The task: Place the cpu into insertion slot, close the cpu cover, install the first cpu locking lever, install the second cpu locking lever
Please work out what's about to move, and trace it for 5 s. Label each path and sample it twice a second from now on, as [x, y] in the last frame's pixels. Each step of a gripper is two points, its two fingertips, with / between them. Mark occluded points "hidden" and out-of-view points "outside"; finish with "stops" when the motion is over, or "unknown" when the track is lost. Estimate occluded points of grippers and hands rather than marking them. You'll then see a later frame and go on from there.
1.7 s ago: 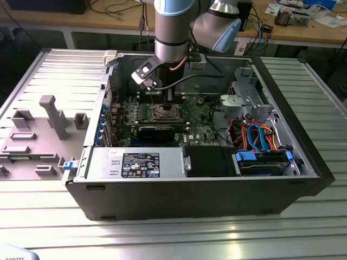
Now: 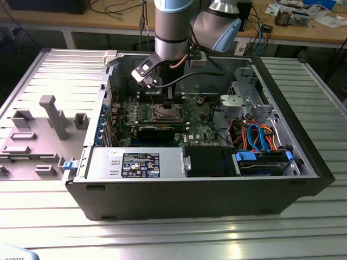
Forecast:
gripper: [167, 108]/[167, 107] [167, 107]/[167, 107] [167, 107]/[167, 107] [167, 107]/[167, 107] [167, 107]/[167, 107] [167, 107]/[167, 106] [167, 106]/[167, 105] [167, 103]/[167, 103] [168, 96]/[168, 96] stops

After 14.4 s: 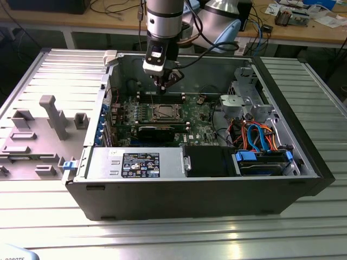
gripper: [162, 94]/[162, 94] [163, 94]/[163, 94] [163, 94]/[163, 94] [162, 94]/[161, 94] [161, 95]/[161, 95] [161, 95]/[161, 95] [160, 95]/[160, 95] [159, 95]/[159, 95] [159, 95]/[158, 95] [158, 95]/[157, 95] [153, 95]/[153, 95]

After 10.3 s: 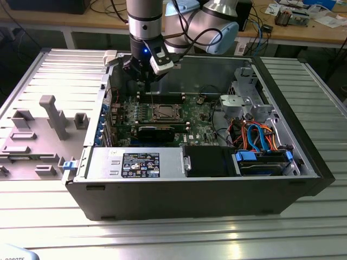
thin metal cpu locking lever: [152, 96] [152, 96] [153, 96] [154, 96] [154, 96] [157, 97] [159, 98] [161, 98] stops
gripper: [148, 91]/[148, 91] [148, 91]/[148, 91] [148, 91]/[148, 91] [150, 91]/[150, 91] [153, 91]/[153, 91] [157, 91]/[157, 91] [159, 92]/[158, 92] [160, 93]/[160, 93] [162, 93]/[162, 93] [163, 95]/[163, 95] [164, 96]/[164, 96]

